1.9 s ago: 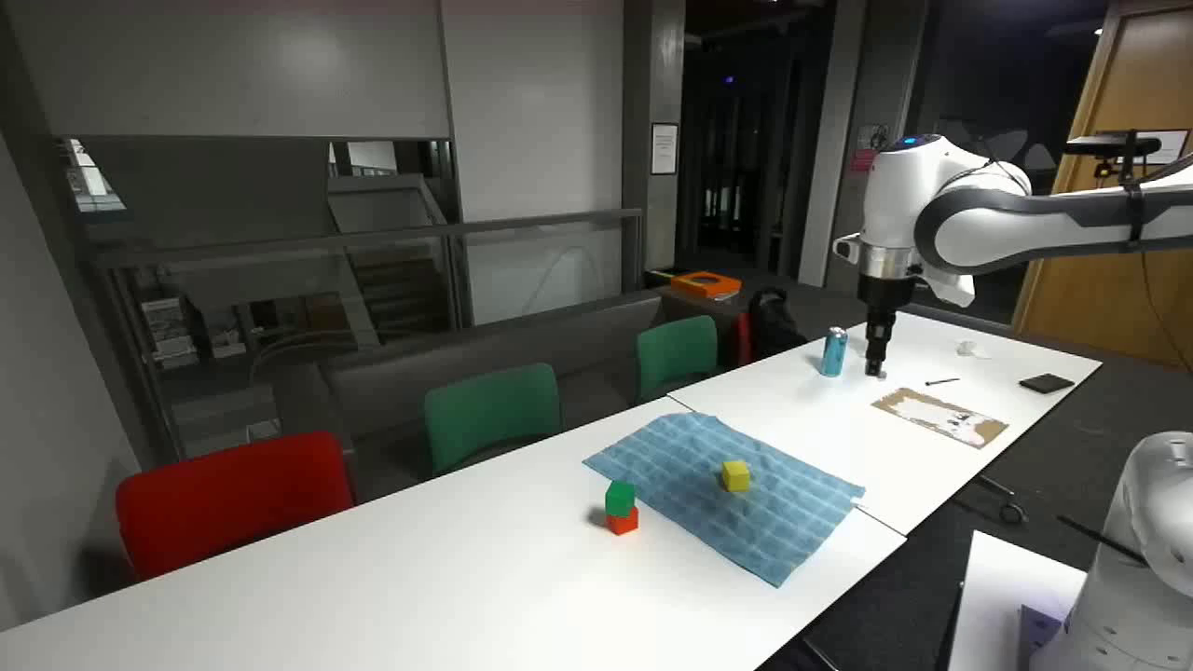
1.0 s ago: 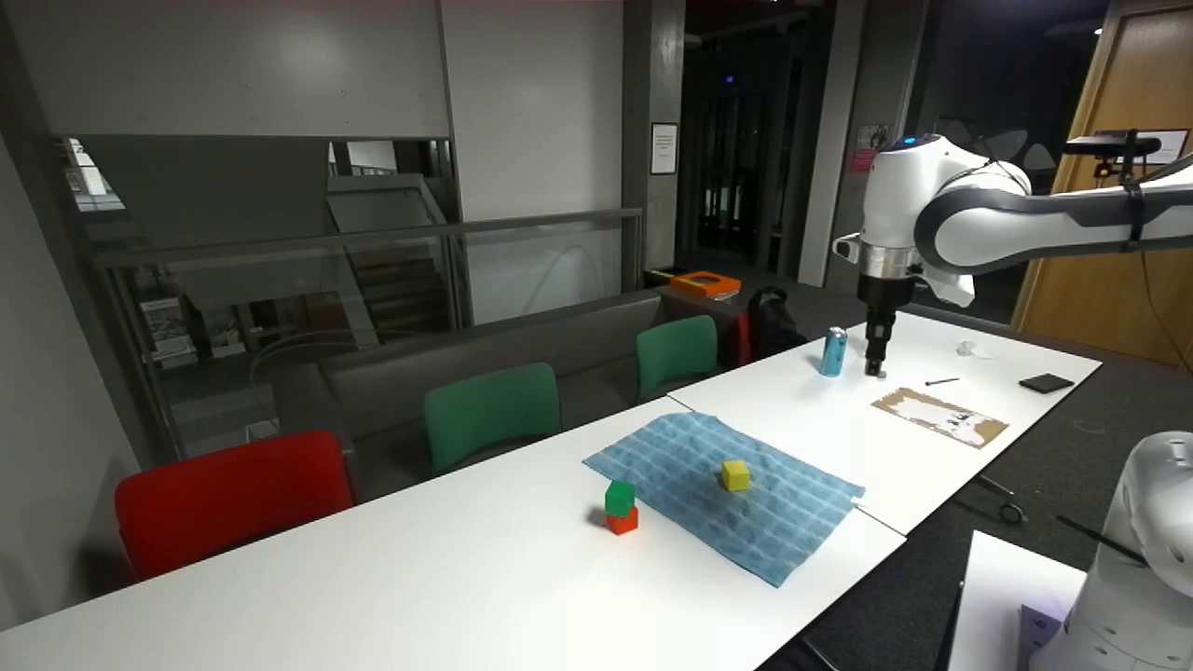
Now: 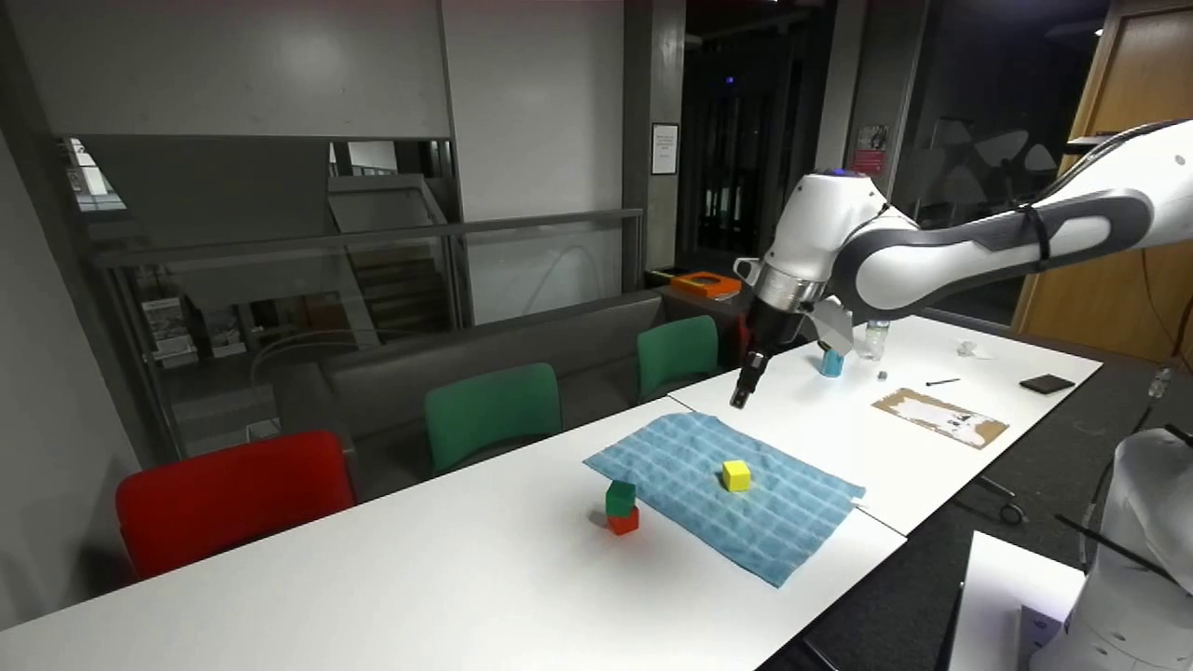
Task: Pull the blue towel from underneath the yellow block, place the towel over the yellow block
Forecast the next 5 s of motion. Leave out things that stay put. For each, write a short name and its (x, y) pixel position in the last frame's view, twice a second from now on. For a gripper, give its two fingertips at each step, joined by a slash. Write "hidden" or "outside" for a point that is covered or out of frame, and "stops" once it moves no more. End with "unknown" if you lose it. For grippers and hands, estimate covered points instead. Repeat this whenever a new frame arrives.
gripper: (745, 374)/(736, 401) (737, 410)/(726, 431) (752, 405)/(743, 424) (755, 403)/(747, 421) (754, 410)/(746, 427) (774, 455)/(769, 468) (812, 493)/(813, 509) (817, 510)/(839, 529) (808, 508)/(833, 528) stops

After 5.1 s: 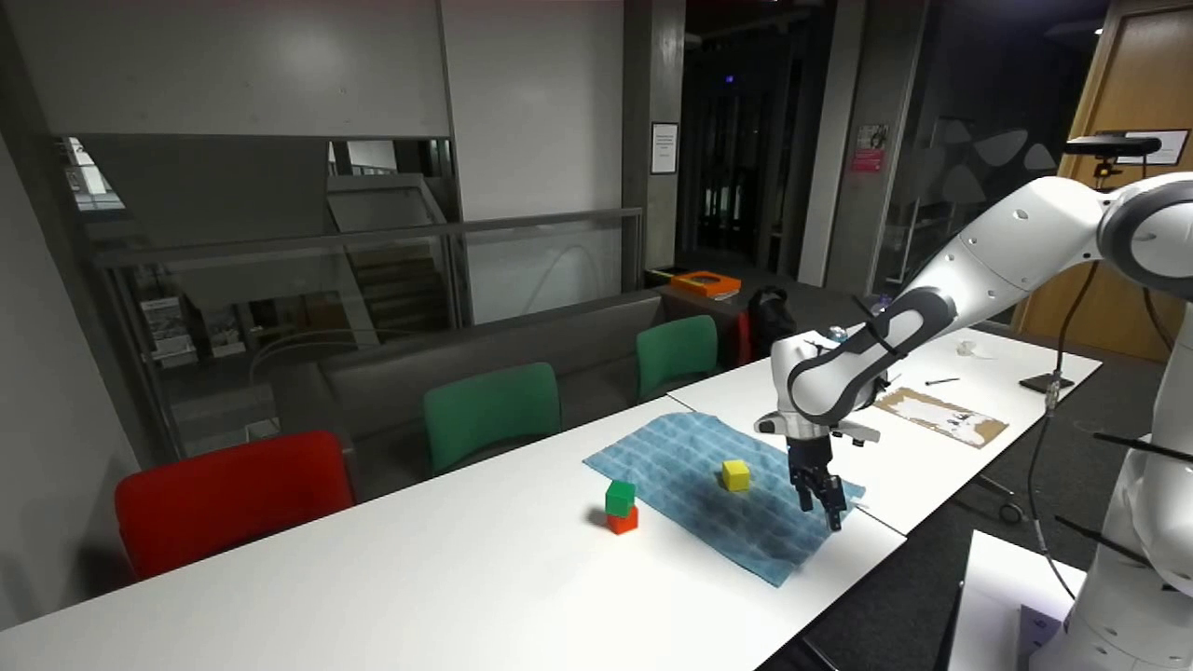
gripper: (807, 510)/(833, 530) (803, 509)/(833, 530) (780, 507)/(813, 529) (780, 522)/(815, 541) (772, 529)/(808, 545) (759, 536)/(794, 552) (758, 538)/(792, 553) (758, 544)/(780, 554) (767, 549)/(770, 550) (767, 531)/(769, 532) (763, 504)/(765, 505)

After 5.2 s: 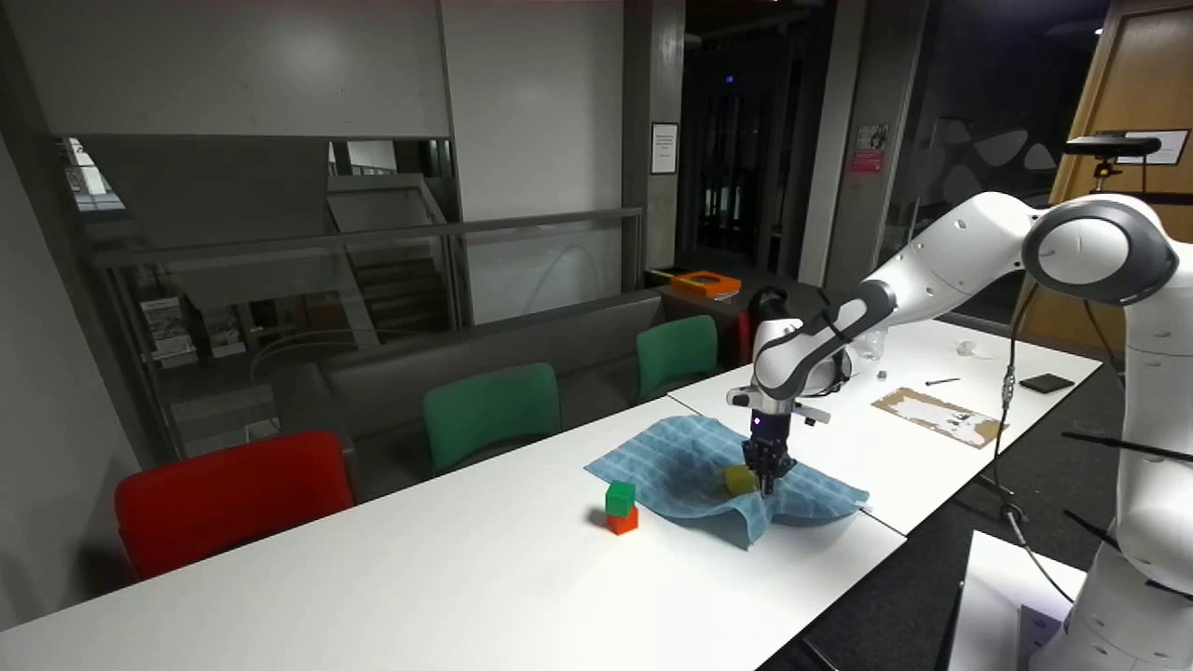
blue checked towel: (723, 477) (725, 474) (727, 470) (730, 468) (736, 469) (745, 471) (752, 476) (754, 472) (756, 461) (757, 449) (759, 438)
gripper: (762, 493)/(764, 495) (767, 475)/(769, 476) (778, 452)/(780, 453) (786, 435)/(788, 436) (790, 425)/(791, 426) (805, 407)/(807, 409) (815, 395)/(817, 397) (816, 387)/(817, 389) (805, 374)/(806, 375) (801, 358)/(802, 360) (800, 343)/(801, 345)

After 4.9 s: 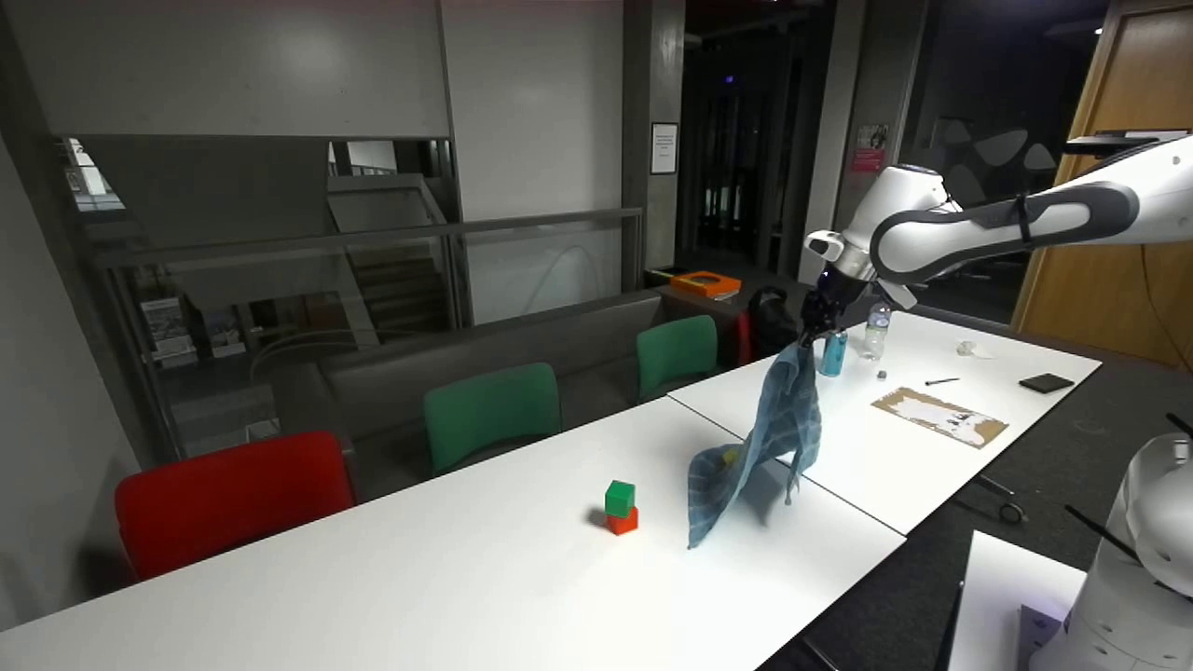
blue checked towel: (759, 438) (764, 437) (770, 435) (776, 434) (783, 431) (785, 442) (785, 442) (785, 442) (785, 442) (795, 426) (825, 404)
gripper: (800, 345)/(801, 347) (806, 330)/(807, 332) (812, 322)/(813, 324) (814, 314)/(815, 316) (816, 306)/(817, 308) (817, 319)/(818, 321) (817, 318)/(818, 320) (817, 318)/(818, 320) (817, 319)/(818, 321) (831, 303)/(832, 306) (838, 280)/(838, 282)

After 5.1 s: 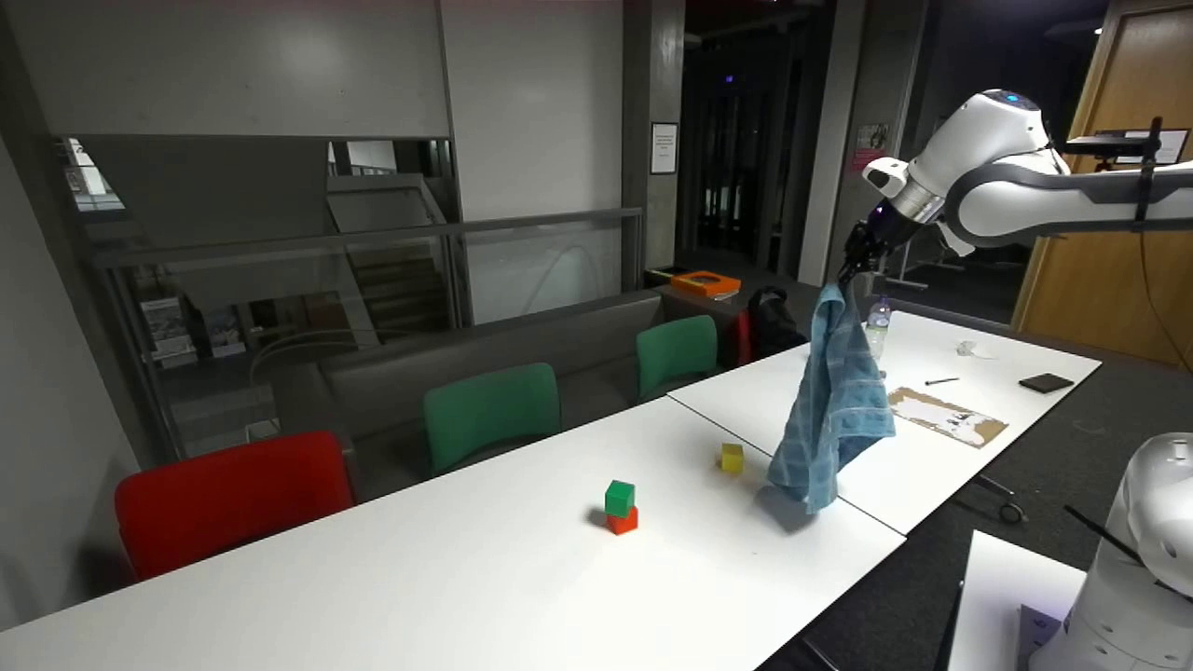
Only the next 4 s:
blue checked towel: (829, 401) (817, 408) (805, 416) (802, 427) (798, 438) (784, 455) (770, 472) stops
gripper: (838, 279)/(838, 281) (834, 276)/(835, 278) (816, 302)/(817, 304) (802, 324)/(802, 325) (792, 337)/(792, 339) (781, 348)/(782, 350) (772, 331)/(776, 345) (773, 307)/(779, 332) (776, 275)/(781, 302)

